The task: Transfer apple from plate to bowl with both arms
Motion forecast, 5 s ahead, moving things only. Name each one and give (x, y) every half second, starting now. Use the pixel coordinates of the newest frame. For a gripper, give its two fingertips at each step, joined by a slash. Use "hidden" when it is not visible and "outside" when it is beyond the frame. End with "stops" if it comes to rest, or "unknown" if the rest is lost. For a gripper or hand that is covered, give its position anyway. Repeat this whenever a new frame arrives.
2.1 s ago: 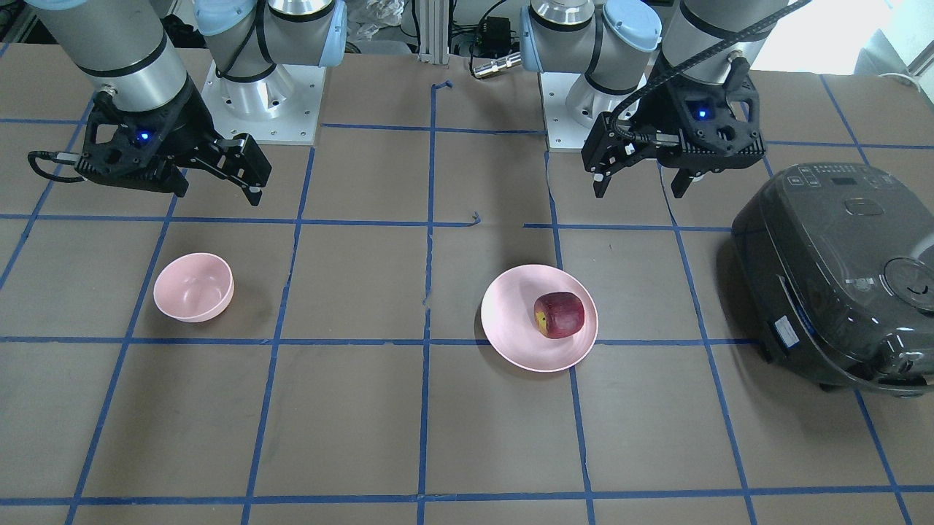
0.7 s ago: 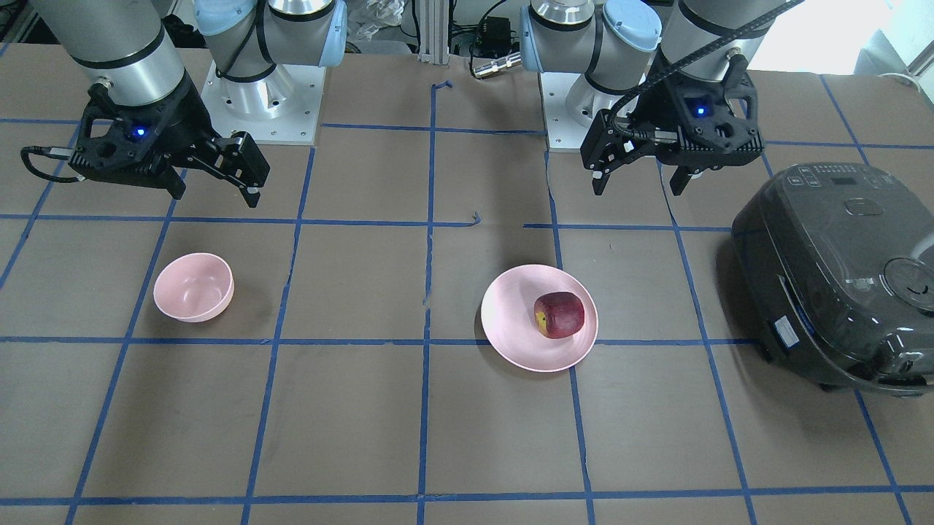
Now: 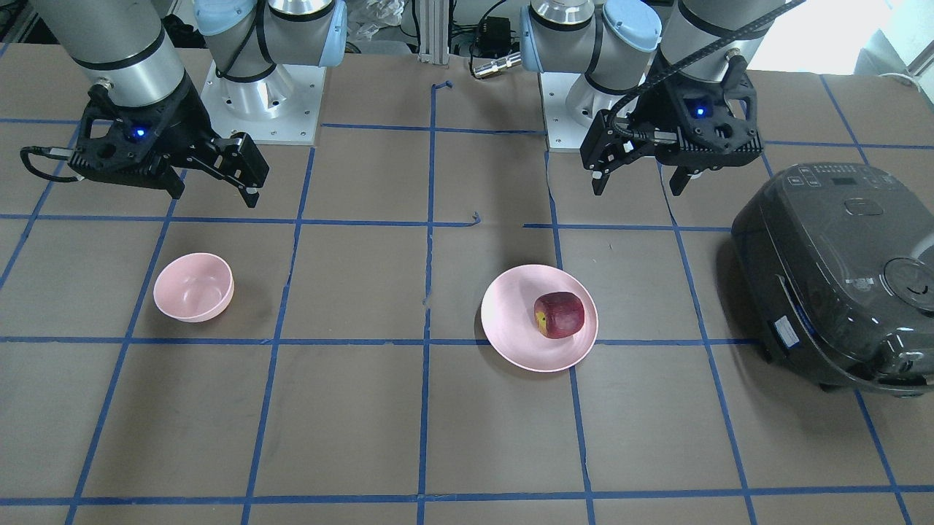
small pink bowl: (193, 287) (193, 287) (193, 287) (193, 287) (193, 287) (193, 287) (193, 287) (194, 287) (196, 287) (203, 286) (236, 277)
robot's left gripper: (669, 193)/(597, 193) (669, 192)/(597, 193) (669, 193)/(597, 193) (669, 192)/(597, 193) (665, 195)/(594, 197) (648, 217)/(581, 224) (618, 256)/(560, 267) (597, 284)/(546, 295) (588, 299)/(540, 311) (583, 310)/(536, 322) (571, 314)/(529, 323)
robot's right gripper: (251, 202)/(183, 194) (252, 203)/(184, 195) (252, 203)/(184, 195) (252, 208)/(185, 200) (223, 227)/(155, 226) (156, 249)/(94, 254) (172, 287)/(117, 293) (191, 293)/(141, 298) (184, 295)/(159, 299) (176, 292)/(173, 292) (227, 280)/(224, 280)

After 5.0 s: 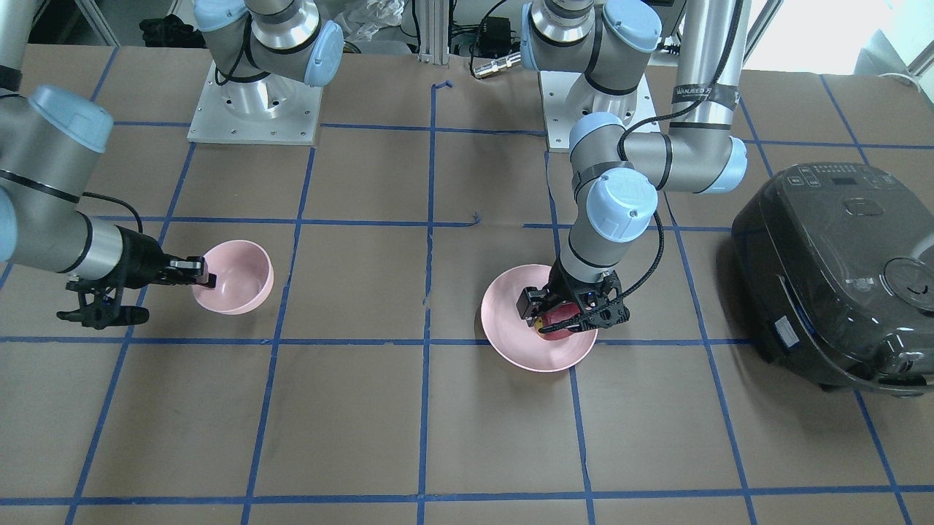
red apple: (559, 315) (567, 313) (572, 309) (518, 284) (465, 260) (425, 255) (395, 264) (366, 273) (352, 277) stops
small pink bowl: (233, 277) (294, 273) (350, 268) stops
robot's left gripper: (571, 314)/(529, 323) (574, 317)/(538, 325) (590, 308)/(552, 315) (573, 294)/(530, 298) (497, 265)/(452, 267) (423, 245)/(380, 248) (374, 255)/(331, 258) (367, 269)/(325, 274) (375, 275)/(332, 281) (385, 266)/(329, 271) (494, 265)/(431, 263)
robot's right gripper: (223, 280)/(220, 280) (306, 275)/(304, 275) (325, 271)/(323, 271) (324, 277)/(297, 277) (260, 268)/(201, 263) (155, 268)/(99, 254) (135, 266)/(81, 250) (126, 266)/(70, 248) (127, 265)/(71, 247) (122, 262)/(64, 243) (133, 238)/(70, 221)

